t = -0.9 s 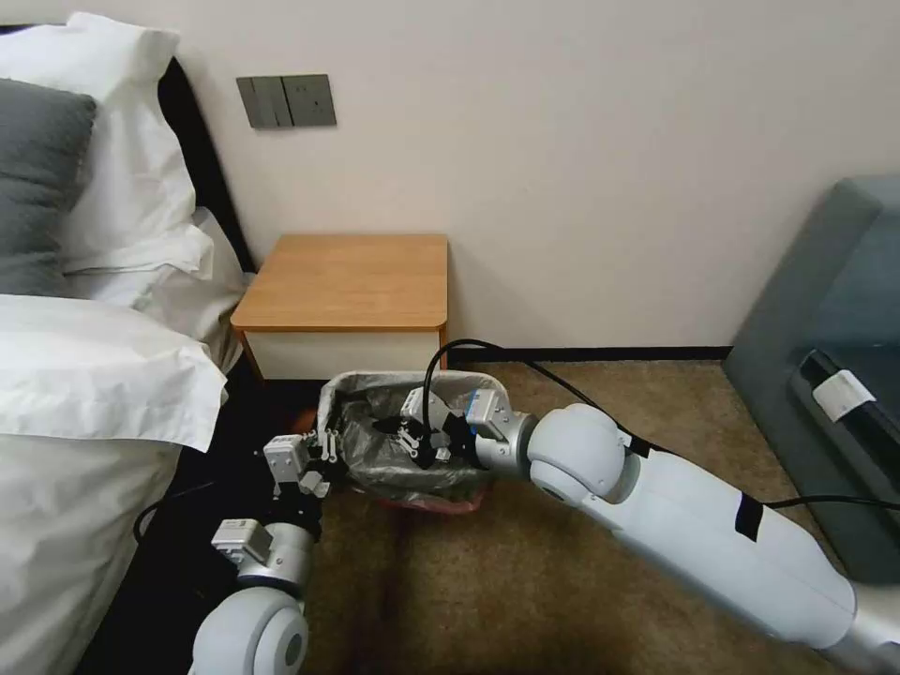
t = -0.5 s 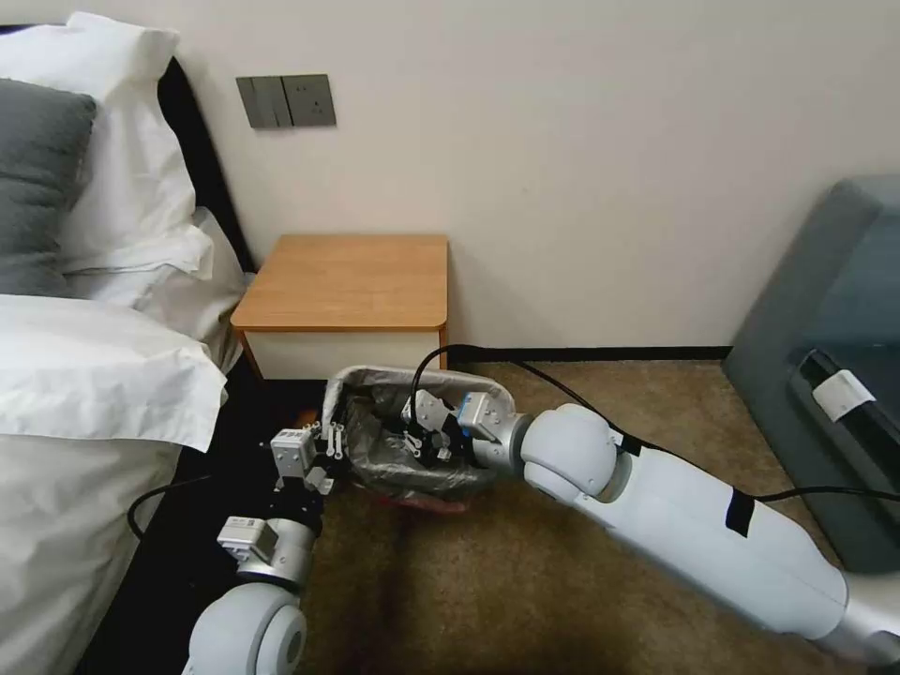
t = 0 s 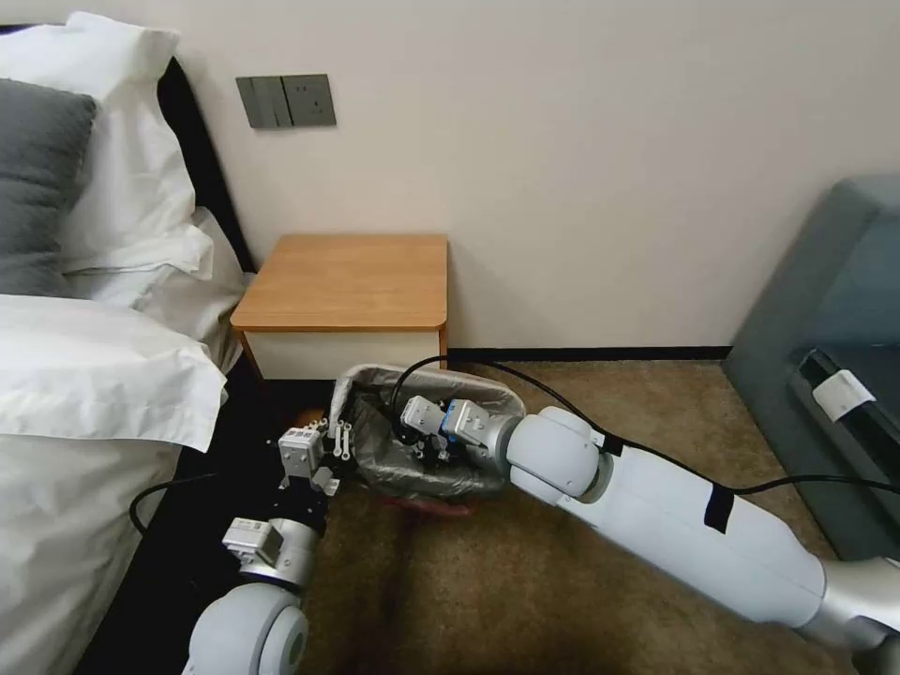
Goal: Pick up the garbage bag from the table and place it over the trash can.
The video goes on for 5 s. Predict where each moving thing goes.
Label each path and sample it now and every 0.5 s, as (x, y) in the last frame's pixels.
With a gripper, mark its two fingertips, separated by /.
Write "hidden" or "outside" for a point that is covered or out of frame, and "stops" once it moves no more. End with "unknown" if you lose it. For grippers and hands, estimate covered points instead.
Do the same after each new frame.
translucent gray garbage bag: (426, 436) (432, 437) (435, 440) (437, 443) (440, 446) (440, 446) (432, 446) (419, 449) (410, 460) (417, 481) (426, 499)
small rectangular trash can: (426, 439) (432, 440) (435, 443) (437, 446) (440, 449) (440, 449) (432, 449) (419, 452) (410, 462) (417, 483) (426, 500)
robot's left gripper: (347, 387)/(352, 388) (352, 386)/(358, 387) (357, 388)/(363, 389) (360, 388)/(365, 389) (363, 392)/(368, 393) (363, 392)/(369, 393) (351, 394)/(356, 395) (338, 403)/(343, 403) (330, 421)/(334, 420) (338, 443)/(343, 442) (352, 470)/(356, 469)
robot's right gripper: (397, 426)/(397, 426) (410, 425)/(410, 425) (416, 425)/(416, 425) (421, 425)/(421, 425) (412, 419)/(412, 419) (410, 419)/(410, 419) (409, 422)/(409, 423) (425, 419)/(425, 419) (505, 374)/(484, 387) (601, 419)/(535, 438) (648, 437)/(570, 450)

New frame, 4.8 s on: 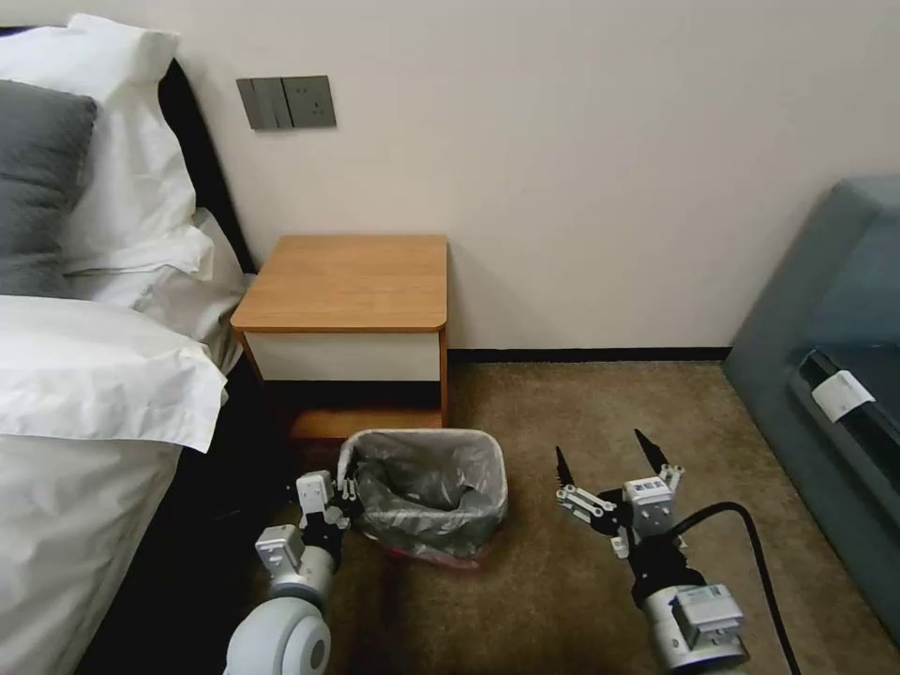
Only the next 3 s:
robot's left gripper: (350, 459)/(354, 458) (358, 483)/(362, 482) (352, 484)/(368, 481) (330, 475)/(378, 468) (309, 456)/(370, 448) (294, 410)/(365, 411) (228, 431)/(306, 432)
robot's right gripper: (639, 435)/(561, 451) (648, 433)/(569, 444) (646, 433)/(568, 445) (643, 433)/(565, 445) (631, 430)/(554, 442) (639, 444)/(560, 452) (694, 475)/(609, 476)

